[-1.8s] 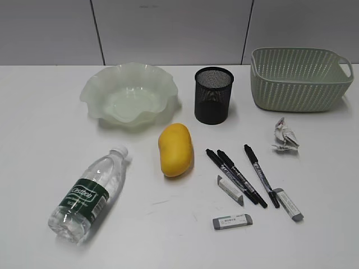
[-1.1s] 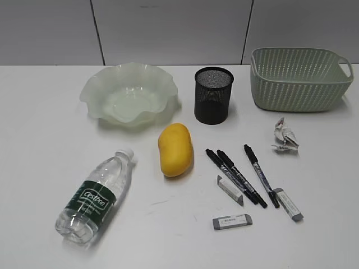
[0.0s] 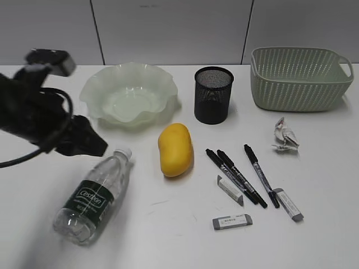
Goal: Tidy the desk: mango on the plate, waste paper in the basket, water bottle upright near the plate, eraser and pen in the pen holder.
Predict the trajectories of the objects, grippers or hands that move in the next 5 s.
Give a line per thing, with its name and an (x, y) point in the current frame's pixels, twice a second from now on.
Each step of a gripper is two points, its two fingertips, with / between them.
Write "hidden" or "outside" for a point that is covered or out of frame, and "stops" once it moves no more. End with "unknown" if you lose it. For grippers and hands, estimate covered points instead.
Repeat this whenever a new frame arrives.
yellow mango: (175, 150) (175, 150) (172, 149) (177, 153) (181, 154) (173, 157) (135, 82) (136, 90) (137, 95) stops
robot's left gripper: (86, 142)/(103, 148) (165, 115)/(185, 123) (170, 125)/(195, 125) (166, 136)/(191, 141) (174, 142)/(198, 150) (168, 138)/(192, 147) (126, 62)/(150, 66) (122, 63)/(145, 67) (98, 38)/(125, 42) outside outside

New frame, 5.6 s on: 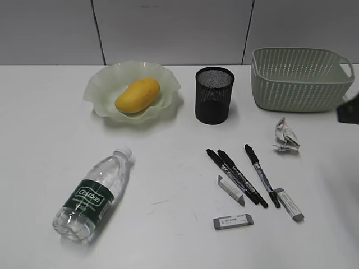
crumpled waste paper: (286, 137) (286, 137) (287, 96) (326, 40) hidden hidden hidden hidden hidden hidden hidden
water bottle with green label: (92, 195) (92, 195) (92, 195) (92, 195) (92, 195) (92, 195) (92, 195) (96, 175) (100, 149) (105, 123) (110, 129)
robot's left gripper: outside outside outside outside outside outside outside (94, 146)/(121, 158) (110, 155)/(126, 162) (97, 92)/(115, 98) (99, 99)/(117, 106)
robot's right gripper: (347, 115)/outside (280, 126)/(304, 127) (295, 101)/(298, 101) (325, 43)/(349, 41) outside outside stops

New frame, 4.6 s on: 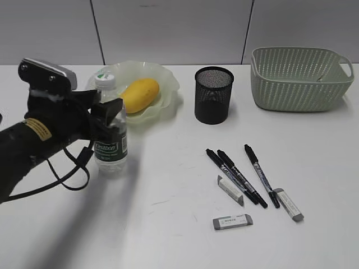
water bottle with green label: (109, 126) (109, 131) (105, 140) stops
black marker pen: (261, 176) (261, 176) (261, 176) (261, 176) (261, 176) (261, 176) (261, 176) (261, 176) (261, 176) (261, 175) (260, 155)
grey and white eraser: (288, 205) (288, 205) (288, 205) (288, 205) (288, 205) (288, 205) (288, 205) (288, 205) (288, 205) (289, 204) (332, 203)
robot's left gripper: (100, 96)/(117, 103) (97, 101)/(116, 109) (88, 79)/(117, 92) (55, 88)/(79, 96) outside outside stops
robot's right gripper: outside outside outside outside outside outside outside outside (279, 121)/(302, 115) (246, 151)/(266, 145) (250, 152)/(256, 150)

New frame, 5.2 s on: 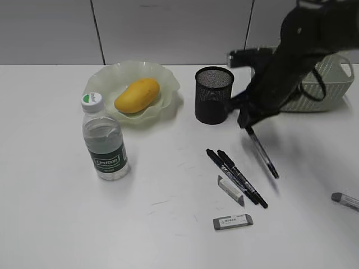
black marker pen: (260, 147) (239, 56) (216, 69) (216, 86) (219, 87) stops
robot's left gripper: outside outside outside outside outside outside (11, 40)/(25, 46) (204, 114)/(219, 120) (218, 153)/(237, 153) (206, 153)/(221, 152) (207, 156)/(222, 155)
robot's right gripper: (242, 122)/(248, 121) outside (213, 39)/(222, 37) (234, 25)/(258, 19) outside outside stops

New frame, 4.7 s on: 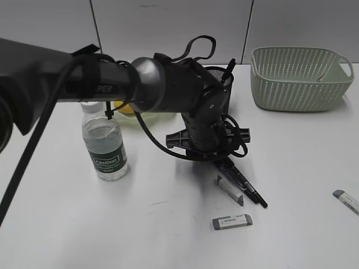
black marker pen: (232, 176) (233, 178) (229, 165) (236, 114) (231, 69) (218, 55) (215, 74) (218, 88) stops
grey and white eraser: (231, 190) (230, 190) (221, 192) (210, 192) (204, 192) stops
robot's left gripper: (204, 157)/(219, 155) (213, 156)/(225, 155) (221, 155)/(225, 154) (221, 143)/(224, 143) outside (230, 9)/(233, 10) (223, 19)/(233, 22) outside/(197, 1) (51, 32)/(71, 40) outside outside

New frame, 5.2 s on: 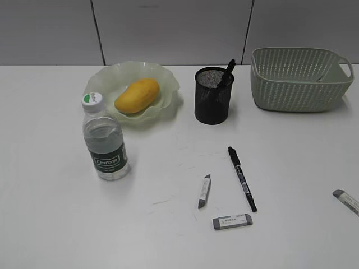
black marker pen: (242, 179) (242, 179) (242, 179) (244, 179) (238, 142) (214, 53) (202, 73) (209, 85) stops
robot's right gripper: outside (328, 127)/(348, 120) (234, 147)/(252, 143) (229, 159)/(243, 156) (232, 120)/(238, 119) outside (199, 44)/(213, 41) (239, 26)/(263, 19) outside outside outside

